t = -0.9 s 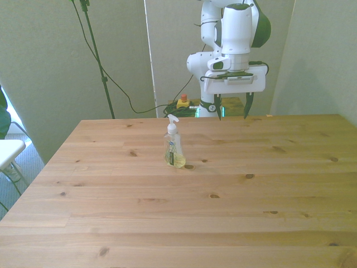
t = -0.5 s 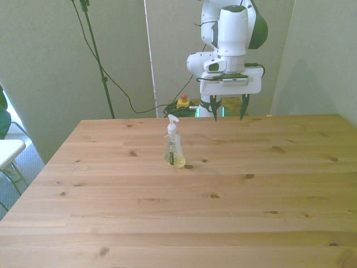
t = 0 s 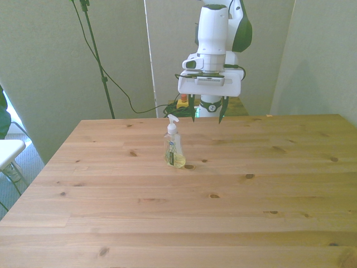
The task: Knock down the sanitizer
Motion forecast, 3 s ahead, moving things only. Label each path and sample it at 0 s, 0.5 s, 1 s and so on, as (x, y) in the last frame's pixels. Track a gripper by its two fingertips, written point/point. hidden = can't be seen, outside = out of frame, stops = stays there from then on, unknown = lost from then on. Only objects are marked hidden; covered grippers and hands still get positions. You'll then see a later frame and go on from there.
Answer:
clear sanitizer pump bottle: (174, 146) (174, 146) (174, 146) (173, 146) (163, 171) (156, 187) (156, 187)
gripper: (194, 119)/(217, 120) (189, 123)/(208, 125) (186, 128)/(196, 129) (181, 135)/(181, 135) (171, 149)/(171, 149) (154, 160)/(154, 160) (162, 160)/(162, 160)

